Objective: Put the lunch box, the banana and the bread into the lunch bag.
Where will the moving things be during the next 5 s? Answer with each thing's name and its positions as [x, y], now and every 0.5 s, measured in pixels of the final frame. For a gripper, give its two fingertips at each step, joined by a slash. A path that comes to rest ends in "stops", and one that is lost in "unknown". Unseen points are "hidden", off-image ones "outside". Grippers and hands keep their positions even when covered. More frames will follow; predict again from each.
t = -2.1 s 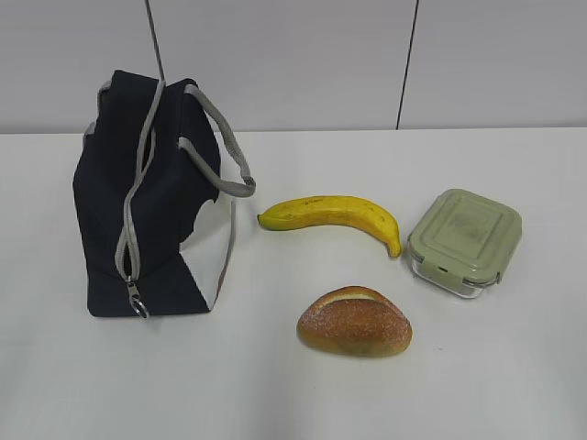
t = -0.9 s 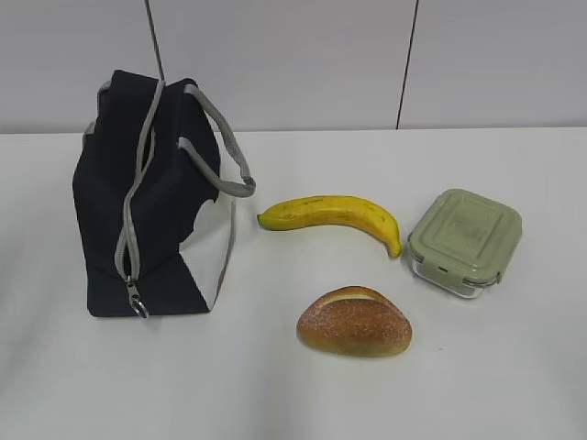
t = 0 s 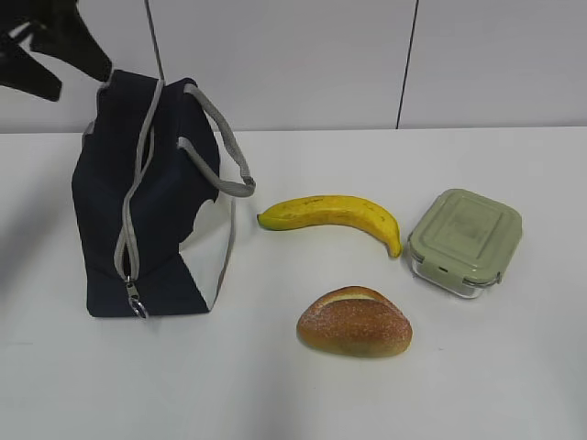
robot's left gripper: [62, 88]/[101, 72] [95, 113]/[127, 104] [113, 128]/[118, 127] [121, 130]/[121, 130] stops
robot's right gripper: outside outside outside outside outside outside outside [525, 220]/[576, 242] [518, 220]/[557, 247] [506, 229]/[537, 257] [484, 239]/[508, 268]

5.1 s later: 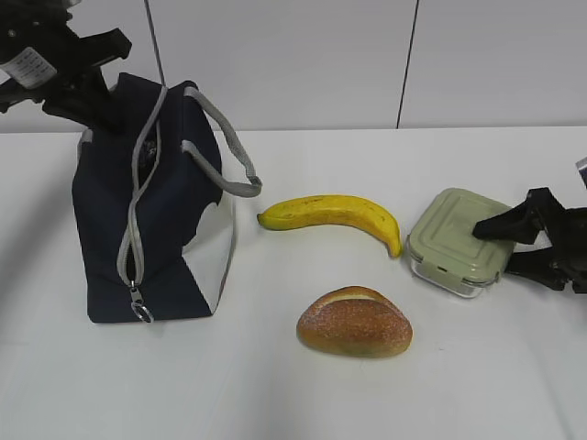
navy lunch bag: [160, 200] [162, 199] [165, 197] [172, 194] [179, 192] [187, 191] [191, 191] [188, 194] [185, 197] [181, 197] [180, 198]
green-lidded lunch box: [462, 242] [456, 228] [450, 214] [385, 117] [277, 80] [228, 133] [221, 162] [200, 201] [190, 214] [187, 220] [184, 221]
robot's left gripper: [123, 130]/[123, 130] [123, 131]/[123, 131] [132, 127]/[132, 127] [142, 121]/[142, 121] [148, 117]/[148, 117] [152, 116]/[152, 116] [154, 115]/[154, 115] [150, 120]/[150, 120] [149, 124]/[149, 124] [134, 122]/[134, 122] [135, 123]/[135, 123]
robot's right gripper: [480, 242]/[502, 268] [476, 241]/[490, 262] [472, 220]/[484, 240] [428, 108]/[443, 130] [284, 34]/[307, 62] [270, 110]/[297, 124] [226, 141]/[258, 145] [187, 175]/[217, 181] [185, 167]/[225, 171] [217, 80]/[259, 78] [324, 110]/[360, 101]

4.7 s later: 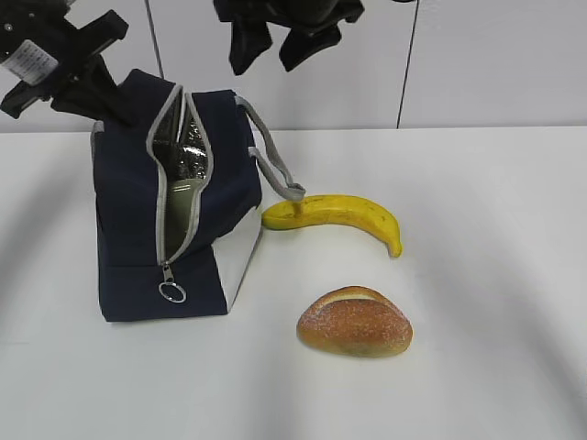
yellow banana: [332, 218] [332, 218] [332, 218] [333, 216] [335, 215] [361, 190] [375, 87] [294, 67] [258, 104] [223, 139] [193, 155]
robot's left gripper: [134, 123]/[134, 123] [135, 123]/[135, 123] [135, 123]/[135, 123] [135, 123]/[135, 123] [135, 123]/[135, 123] [135, 123]/[135, 123] [140, 119]/[140, 119] [148, 112]/[148, 112] stops
robot's right gripper: [252, 66]/[293, 61] [365, 157]/[395, 142] [372, 184]/[387, 158] [352, 215]/[364, 189] [349, 219]/[357, 201] [384, 197]/[394, 184] [407, 82]/[424, 70] [300, 97]/[321, 91] [251, 147]/[277, 153] [230, 146]/[256, 157] [200, 155]/[227, 166]

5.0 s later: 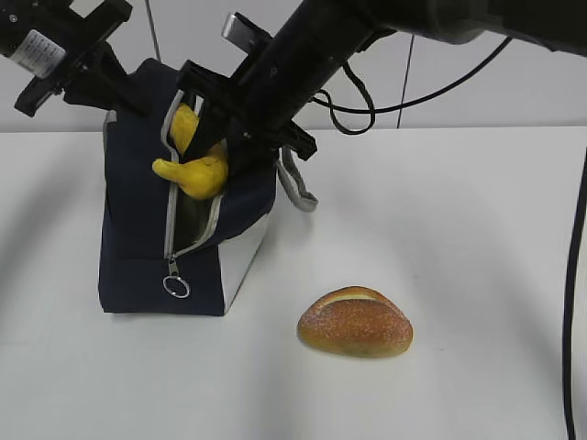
yellow banana: [193, 153] [202, 174] [205, 167] [208, 160] [208, 159] [208, 159] [208, 159] [208, 159] [208, 159] [208, 159] hidden
brown bread roll: [354, 322] [354, 322] [354, 322] [354, 322] [354, 322] [354, 322] [355, 325] [354, 302] [349, 210] [291, 133] [230, 141]
robot's right gripper: [199, 156]/[226, 168] [200, 143]/[242, 146] [251, 135]/[289, 120] [308, 132]/[344, 108] [409, 316]/[431, 274] [376, 301]/[385, 247] [362, 338]/[367, 285] [368, 338]/[370, 308] [370, 234]/[380, 209] [298, 136]/[317, 118] [197, 108]/[225, 107]

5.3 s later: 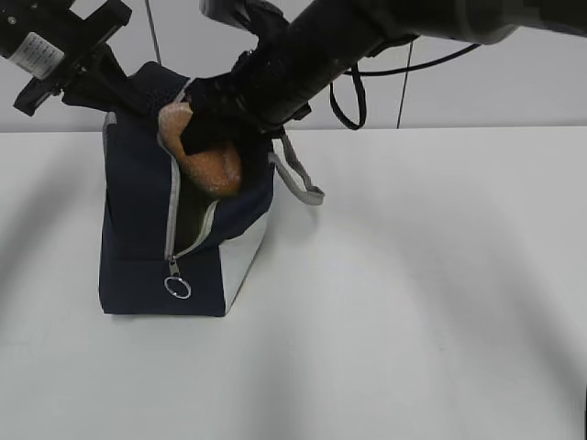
navy lunch bag: [186, 192] [186, 192] [186, 192] [186, 192] [194, 185] [208, 174] [251, 150] [260, 155] [274, 167] [277, 175] [279, 177]
yellow banana: hidden [211, 163] [211, 162] [210, 161] [215, 160] [225, 155] [259, 123] [271, 131] [284, 145] [287, 152] hidden
brown bread roll: [200, 149] [195, 192] [194, 203] [194, 205] [200, 202] [212, 195] [255, 168] [266, 169] [279, 175] [285, 180] [284, 181]
robot's left gripper: [147, 114]/[147, 114] [148, 114]/[148, 114] [148, 114]/[148, 114] [148, 114]/[148, 114] [148, 114]/[148, 114] [175, 98]/[175, 98] [214, 74]/[214, 74] [228, 87]/[228, 87] [235, 98]/[235, 98] [236, 109]/[236, 109] [214, 123]/[227, 106]
robot's right gripper: [199, 144]/[226, 142] [183, 160]/[227, 155] [237, 127]/[272, 111] [256, 124]/[293, 117] [263, 146]/[268, 145] [272, 112]/[273, 112] [302, 76]/[302, 76] [314, 74]/[314, 74] [320, 99]/[320, 98] [324, 113]/[324, 113] [313, 105]/[339, 96]

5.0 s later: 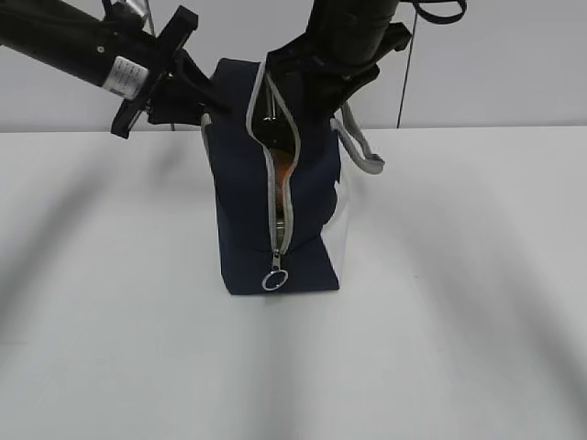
navy lunch bag: [278, 177] [289, 178] stops
brown bread roll: [283, 181] [294, 182] stops
robot's left gripper: [219, 122]/[230, 108] [126, 76]/[151, 50] [113, 23]/outside [121, 31]/[157, 8] [114, 35]/[151, 15] [113, 48]/[150, 31] [113, 50]/[150, 34] [115, 60]/[151, 46] [113, 125]/[149, 116] [117, 138]/[150, 130] [117, 138]/[150, 130]
robot's right gripper: [316, 109]/[336, 101] [330, 67]/[372, 47] [392, 119]/[430, 79] [427, 214]/[475, 181] [376, 235]/[416, 202] [324, 307]/[350, 281] [320, 298]/[337, 277] [313, 299]/[327, 274] [294, 301]/[306, 276] [275, 307]/[287, 281] [270, 310]/[282, 284]

